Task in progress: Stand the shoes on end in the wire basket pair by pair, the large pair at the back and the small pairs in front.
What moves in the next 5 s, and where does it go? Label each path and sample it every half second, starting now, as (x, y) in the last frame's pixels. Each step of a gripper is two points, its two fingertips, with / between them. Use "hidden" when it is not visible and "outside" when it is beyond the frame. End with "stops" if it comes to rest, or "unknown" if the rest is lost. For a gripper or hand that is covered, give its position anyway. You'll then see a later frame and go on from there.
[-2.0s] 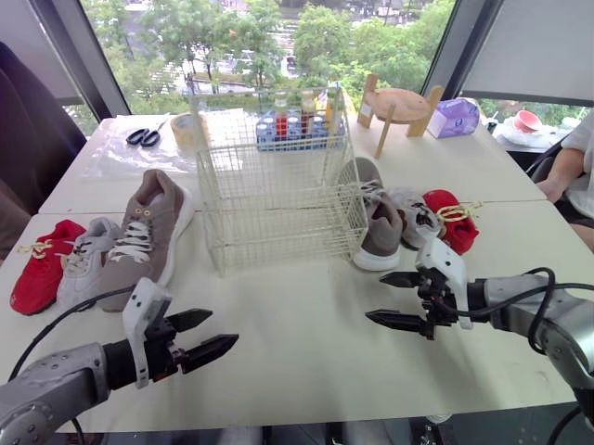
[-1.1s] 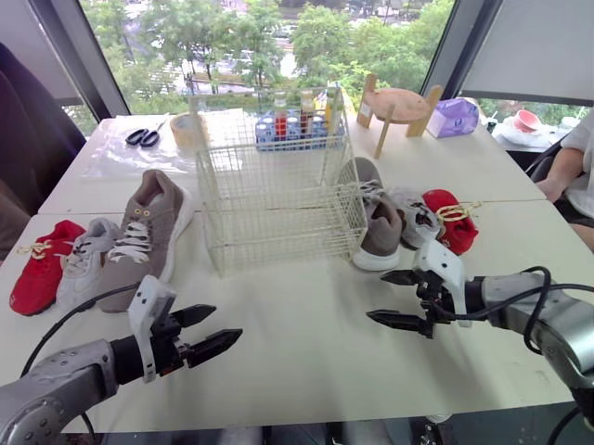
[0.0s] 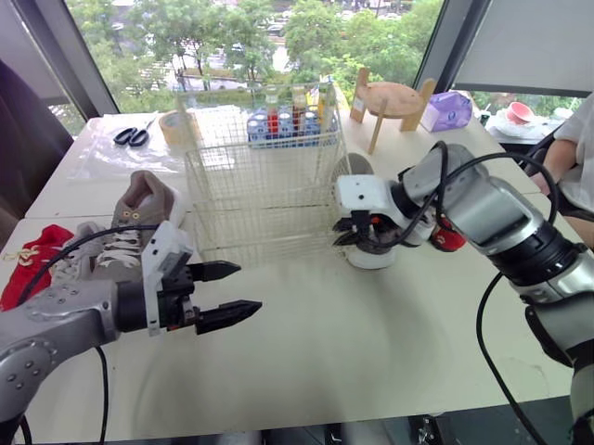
large grey sneaker: (369, 214) (369, 214) (369, 214) (368, 214) (364, 213) (379, 186) (454, 50) (378, 38) (265, 57) (237, 33) (209, 9)
small white sneaker: (410, 218) (410, 218) (410, 218) (409, 217) (404, 215) (404, 214) (408, 206) (413, 206) (418, 208) stops
small red sneaker: (448, 221) (448, 221) (448, 221) (447, 220) (440, 218) (441, 217) (453, 212) (459, 213) (463, 215) hidden hidden
left gripper: (263, 303)/(241, 268) (260, 294)/(237, 265) (258, 285)/(233, 262) (265, 285)/(243, 262) (268, 297)/(245, 272) (263, 276)/(239, 253) (239, 175)/(219, 171) (207, 93)/(194, 98) (173, 16)/(167, 28) (155, 13)/(158, 27) (137, 11)/(148, 26)
right gripper: (332, 245)/(333, 227) (336, 201)/(348, 180) (340, 157)/(363, 133) (368, 208)/(405, 192) (359, 229)/(391, 220) (390, 192)/(413, 188) (494, 36)/(517, 31) (443, 26)/(472, 6) (354, 53)/(390, 13) (347, 38)/(368, 30) (340, 22)/(347, 46)

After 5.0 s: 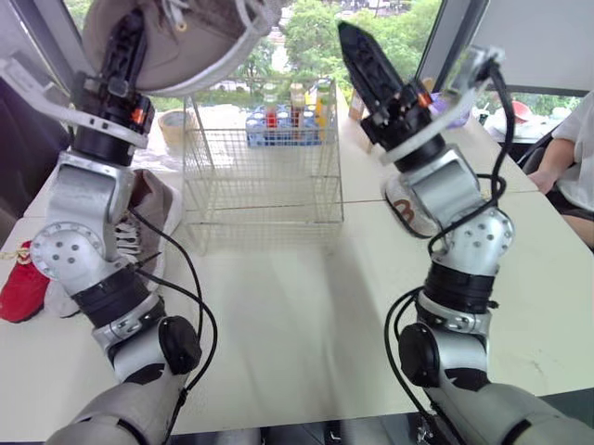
large grey sneaker: (209, 9) (292, 51) (288, 48) (320, 5) (306, 48) (302, 61) (278, 100) (283, 101) (284, 102) stops
large grey sneaker: (138, 243) (138, 243) (138, 243) (138, 243) (138, 243) (138, 243) (138, 243) (138, 243) (139, 242) (142, 238) (129, 194)
left gripper: (137, 11)/(148, 26) (210, 68)/(215, 80) (216, 83)/(213, 91) (217, 169)/(187, 168) (193, 190)/(157, 176) (193, 190)/(162, 183) (188, 182)/(159, 178) (151, 167)/(120, 167) (137, 174)/(126, 170) (167, 189)/(157, 181) (145, 140)/(133, 134)
right gripper: (340, 22)/(347, 46) (310, 19)/(320, 39) (313, 14)/(320, 33) (348, 0)/(357, 0) (299, 65)/(325, 31) (301, 80)/(325, 40) (317, 65)/(339, 38) (352, 85)/(375, 46) (322, 236)/(311, 179) (310, 254)/(306, 191) (311, 238)/(314, 175)

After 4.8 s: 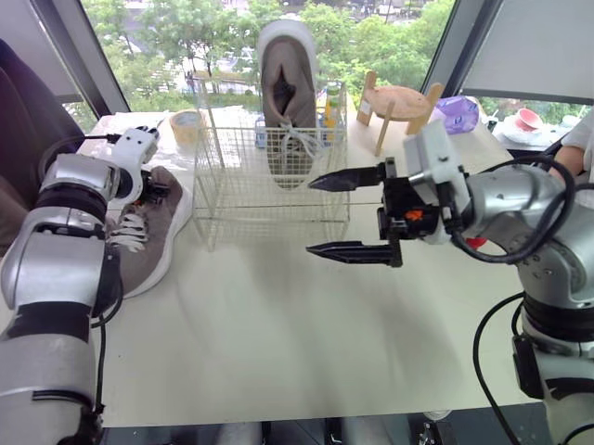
large grey sneaker: (288, 103) (288, 103) (288, 103) (288, 103) (288, 103) (288, 103) (288, 103) (290, 103) (301, 105) (312, 107) (311, 106)
large grey sneaker: (146, 234) (104, 134) (157, 78) (204, 33) (226, 35) (228, 49) (230, 63) (233, 77) (240, 91) (247, 105) (244, 105)
left gripper: (169, 190)/(158, 184) (110, 65)/(95, 60) outside outside (249, 11)/(232, 7) (242, 20)/(225, 17) (235, 30)/(219, 27) (233, 54)/(215, 51) (248, 137)/(223, 127) (263, 221)/(231, 204) (291, 263)/(263, 243)
right gripper: (305, 248)/(308, 185) (318, 223)/(323, 160) (320, 180)/(331, 118) (322, 145)/(338, 84) (325, 146)/(344, 89) (319, 149)/(340, 93) (314, 151)/(335, 97) (316, 156)/(339, 106) (350, 171)/(379, 133) (385, 185)/(419, 161) (418, 217)/(451, 210)

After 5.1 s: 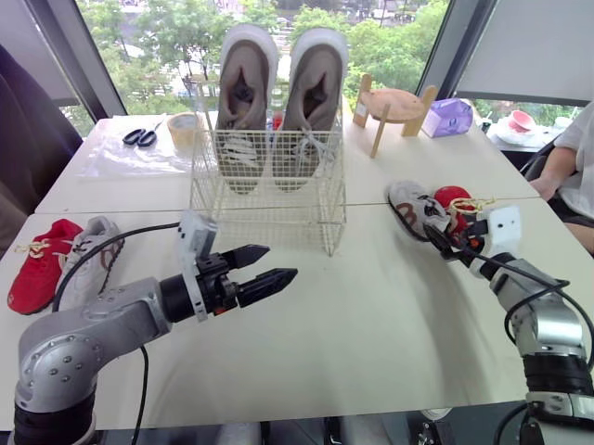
small white sneaker: (418, 208) (420, 211) (402, 111) (385, 11) (360, 22) (335, 33) (307, 26) (279, 15) (252, 4) (292, 26) (302, 51)
left gripper: (297, 270)/(270, 248) (296, 270)/(267, 250) (245, 138)/(235, 147) (193, 6)/(203, 44) (193, 9)/(205, 44) (193, 11)/(207, 44) (184, 9)/(198, 34) (172, 5)/(187, 21) (160, 1)/(177, 7) (213, 27)/(221, 44) (231, 49)/(232, 70)
right gripper: (424, 224)/(457, 221) (407, 222)/(440, 215) (401, 123)/(431, 108) (394, 24)/(422, 0) (374, 39)/(405, 11) (353, 54)/(389, 21) (364, 42)/(388, 29) (384, 25)/(392, 35) (403, 7)/(396, 42) (357, 0)/(349, 32) (362, 0)/(362, 23)

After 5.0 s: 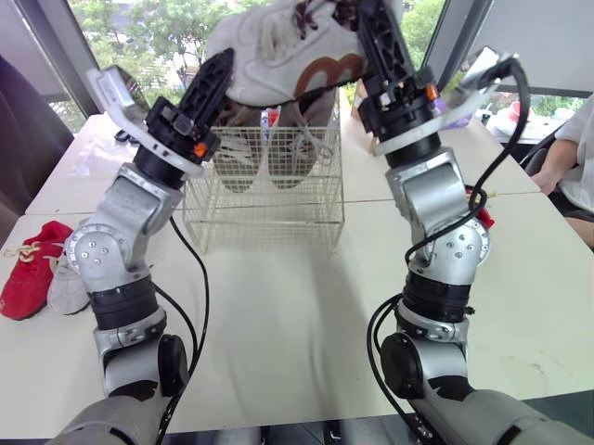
small white sneaker: (302, 51) (325, 46) (319, 113) (309, 159) (307, 164) stops
small white sneaker: (82, 267) (82, 267) (82, 267) (82, 267) (82, 267) (82, 267) (83, 266) (96, 255) (131, 229) (165, 202) (200, 175)
left gripper: (231, 49)/(232, 70) (237, 132)/(223, 135) (237, 188)/(215, 186) (239, 225)/(212, 221) (193, 199)/(154, 193) (129, 219)/(116, 220) (124, 230)/(107, 219) (133, 223)/(115, 215) (161, 200)/(140, 194) (188, 177)/(166, 174) (215, 153)/(191, 154)
right gripper: (362, 0)/(362, 23) (376, 0)/(376, 19) (341, 83)/(339, 72) (299, 147)/(303, 108) (340, 116)/(347, 60) (381, 228)/(358, 165) (350, 250)/(339, 189) (342, 243)/(339, 185) (344, 232)/(344, 177) (346, 221)/(350, 170) (348, 210)/(356, 163)

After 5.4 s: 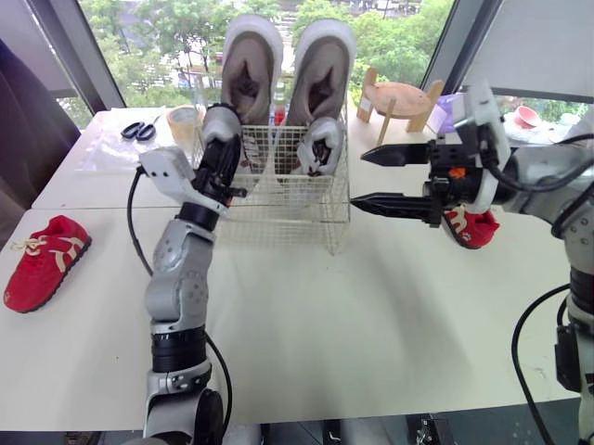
small red sneaker: (463, 215) (463, 215) (463, 215) (463, 215) (458, 211) (421, 90) (353, 17) (326, 42) (284, 13) (287, 19) (297, 30)
left gripper: (237, 134)/(212, 137) (251, 221)/(213, 205) (292, 235)/(255, 216) (296, 236)/(260, 217) (274, 233)/(237, 216) (220, 100)/(210, 103) (197, 0)/(210, 18) (241, 11)/(238, 26) (201, 3)/(208, 12) (208, 20)/(216, 33) (223, 34)/(229, 53)
right gripper: (350, 201)/(360, 157) (410, 163)/(448, 141) (450, 195)/(482, 193) (455, 214)/(484, 211) (446, 221)/(474, 215) (405, 105)/(435, 93) (354, 53)/(390, 12) (338, 90)/(377, 41) (364, 55)/(394, 22) (381, 19)/(381, 24) (388, 0)/(368, 31)

